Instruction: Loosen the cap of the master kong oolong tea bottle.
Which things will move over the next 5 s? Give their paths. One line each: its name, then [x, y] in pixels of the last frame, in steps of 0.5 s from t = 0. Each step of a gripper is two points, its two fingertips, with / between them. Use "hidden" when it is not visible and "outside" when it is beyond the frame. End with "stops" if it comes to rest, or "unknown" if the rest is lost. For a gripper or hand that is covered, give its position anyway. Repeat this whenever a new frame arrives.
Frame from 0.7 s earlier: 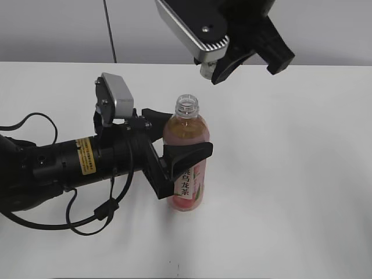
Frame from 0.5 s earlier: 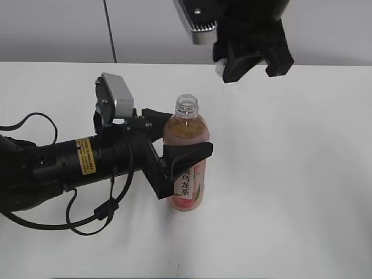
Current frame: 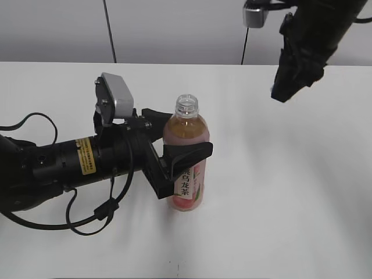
white bottle cap: [278, 90] [291, 125] [304, 161] [323, 176] [334, 170] stops
robot's left gripper: [195, 126]/[209, 145] [195, 125]/[209, 145] [195, 125]/[208, 144] [195, 125]/[208, 144] [195, 125]/[208, 144] [195, 125]/[208, 144] [195, 125]/[208, 144] [195, 125]/[208, 144] [193, 123]/[210, 147] [193, 119]/[211, 144] [191, 81]/[211, 107]
robot's right gripper: [279, 99]/[280, 87] [315, 178]/[322, 168] [306, 189]/[315, 179] [297, 189]/[317, 172] [347, 180]/outside outside outside outside stops

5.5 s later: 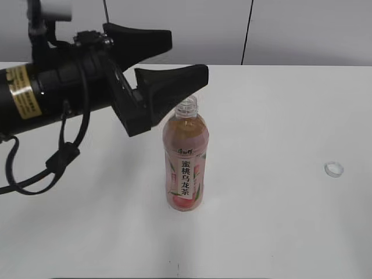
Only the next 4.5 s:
robot's left gripper: [177, 44]/[200, 69] [156, 26]/[181, 51] outside outside outside outside outside outside outside outside

